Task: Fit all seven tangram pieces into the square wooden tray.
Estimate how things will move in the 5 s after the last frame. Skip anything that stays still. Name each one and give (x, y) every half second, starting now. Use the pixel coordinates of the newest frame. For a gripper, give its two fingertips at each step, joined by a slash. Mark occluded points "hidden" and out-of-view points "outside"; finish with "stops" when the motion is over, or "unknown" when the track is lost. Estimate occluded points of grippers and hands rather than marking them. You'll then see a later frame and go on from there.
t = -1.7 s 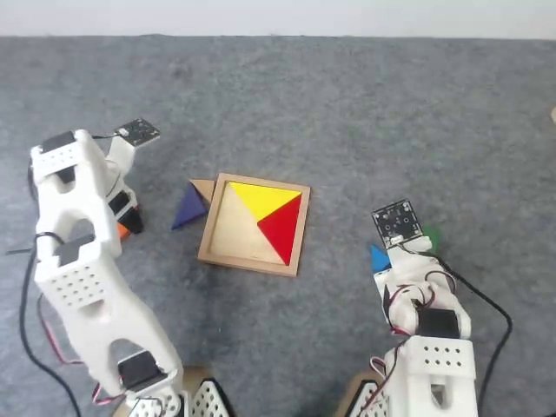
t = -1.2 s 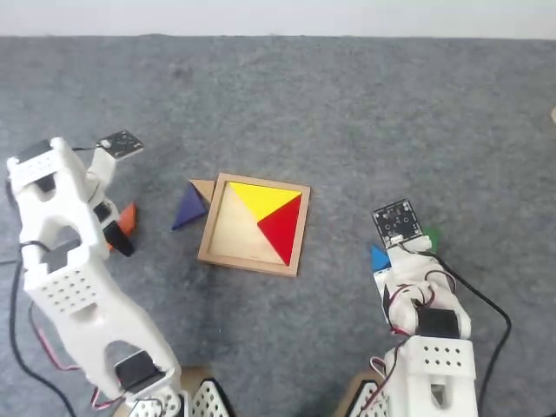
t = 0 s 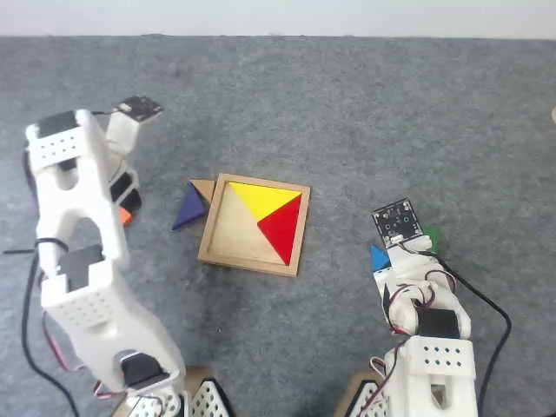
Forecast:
left gripper: (111, 207)/(135, 211) (107, 217)/(135, 235) (108, 220)/(129, 236) (109, 215)/(127, 227) (109, 207)/(127, 217) (109, 200)/(127, 207) (97, 207)/(115, 216) (85, 215)/(103, 226) (95, 213)/(121, 233) (102, 213)/(132, 238) (105, 217)/(131, 240)

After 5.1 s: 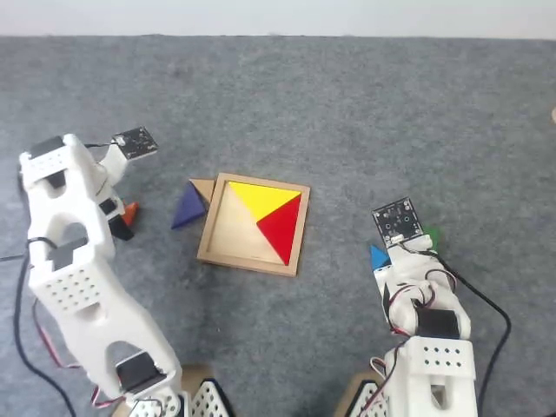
orange parallelogram: (118, 222) (117, 222) (116, 213) (113, 193) (197, 196) (223, 199) (229, 207) (227, 205) (234, 203) stops
left gripper: (106, 217)/(130, 240) (103, 219)/(127, 242) (104, 215)/(121, 230) (104, 195)/(121, 206) (190, 188)/(210, 193) (217, 192)/(241, 198) (223, 200)/(246, 205) (218, 198)/(245, 202) (216, 198)/(261, 197) (218, 197)/(264, 195) (220, 195)/(266, 193)

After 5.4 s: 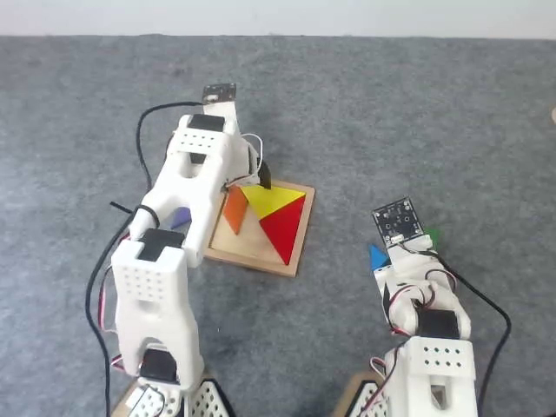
orange parallelogram: (235, 208) (235, 208) (235, 208) (233, 207) (232, 206) (229, 212) (223, 226) (208, 222) (203, 222) stops
square wooden tray: (257, 223) (257, 223) (257, 223) (257, 223) (257, 223) (256, 223) (253, 222) (237, 215) (231, 214) stops
large yellow triangle: (266, 197) (266, 197) (266, 197) (266, 197) (266, 197) (264, 197) (259, 195) (241, 189) (235, 188) stops
large red triangle: (284, 227) (284, 227) (284, 227) (284, 227) (284, 227) (283, 226) (281, 223) (264, 215) (259, 213) stops
small tan triangle: hidden hidden hidden hidden (205, 190) (203, 191) (199, 195) (185, 193) (180, 190) stops
purple triangle: (189, 208) (189, 208) hidden hidden (189, 208) (189, 210) (187, 214) (175, 218) (169, 221) stops
left gripper: (223, 190)/(268, 189) (226, 196)/(272, 198) (238, 212)/(284, 220) (236, 202)/(280, 211) (195, 193)/(239, 194) (184, 191)/(225, 191) (183, 195)/(220, 200) (179, 189)/(199, 191) (171, 178)/(187, 179) (174, 184)/(197, 189) (173, 186)/(192, 193)

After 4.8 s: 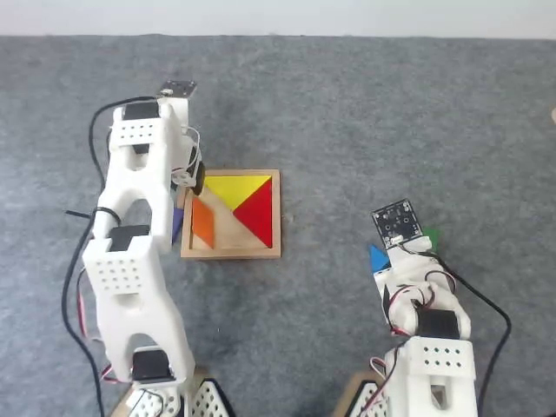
orange parallelogram: (203, 222) (203, 222) (203, 222) (203, 222) (203, 222) (203, 222) (203, 222) (203, 222) (204, 221) (205, 219) (207, 209)
small tan triangle: (180, 192) (175, 194) (177, 181) (221, 215) (215, 223) (226, 229) stops
left gripper: (175, 187)/(198, 195) (170, 186)/(183, 190) (173, 173)/(187, 177) (217, 205)/(231, 212) (210, 215)/(224, 221) (211, 214)/(235, 222) (187, 215)/(205, 221) (169, 221)/(182, 225) (172, 233)/(184, 237) (189, 239)/(201, 244) (182, 217)/(193, 221)

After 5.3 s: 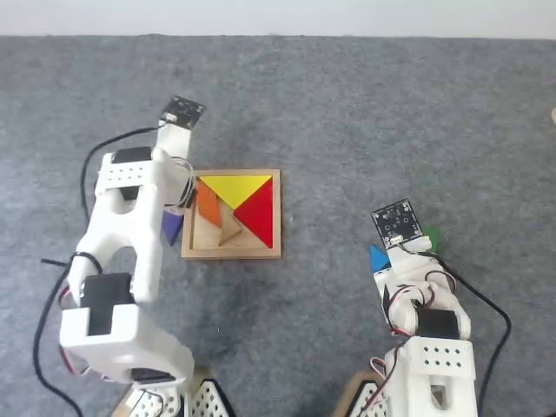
orange parallelogram: (208, 203) (208, 203) (208, 203) (208, 204) (198, 204) (190, 203) stops
square wooden tray: (231, 214) (231, 214) (231, 214) (231, 214) (224, 214) stops
large red triangle: (259, 213) (259, 213) (259, 213) (259, 213) (252, 213) (247, 214) (247, 214) (247, 214) (247, 212) stops
small tan triangle: (228, 229) (228, 229) (228, 229) (228, 229) (221, 229) (215, 228) (214, 224) (212, 217) (210, 209) stops
left gripper: (177, 204)/(189, 208) (205, 208)/(216, 211) (199, 205)/(211, 208) (205, 205)/(216, 209) (200, 207)/(212, 211) (189, 201)/(201, 205) (192, 203)/(204, 207) (200, 213)/(212, 216) (203, 213)/(218, 216) (192, 200)/(220, 201) (176, 196)/(216, 189)

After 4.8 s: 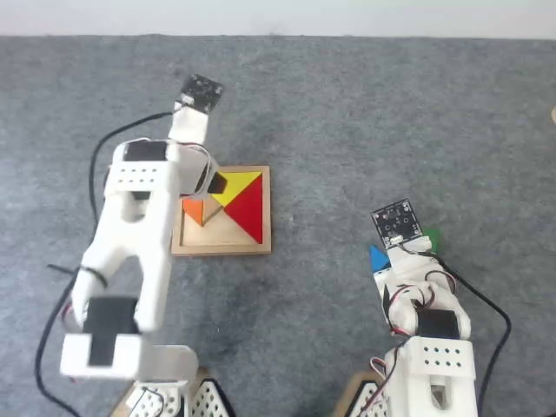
green square: (422, 241) (422, 241) (422, 241) hidden (419, 243) (410, 234) (348, 227) (273, 222) (225, 221) (221, 225) hidden
left gripper: (186, 192)/(222, 192) (156, 199)/(202, 182) (122, 198)/(165, 172) (122, 199)/(167, 174) (122, 199)/(167, 174) (115, 196)/(159, 170) (92, 198)/(136, 176) (65, 201)/(110, 185) (48, 203)/(92, 190) stops
right gripper: (391, 276)/(405, 273) (400, 268)/(415, 264) (412, 245)/(433, 240) (403, 240)/(436, 237) (404, 242)/(435, 238) (396, 232)/(426, 228) (335, 228)/(362, 219) (260, 227)/(285, 212) (213, 229)/(236, 210) (206, 230)/(232, 211) (202, 225)/(231, 207)

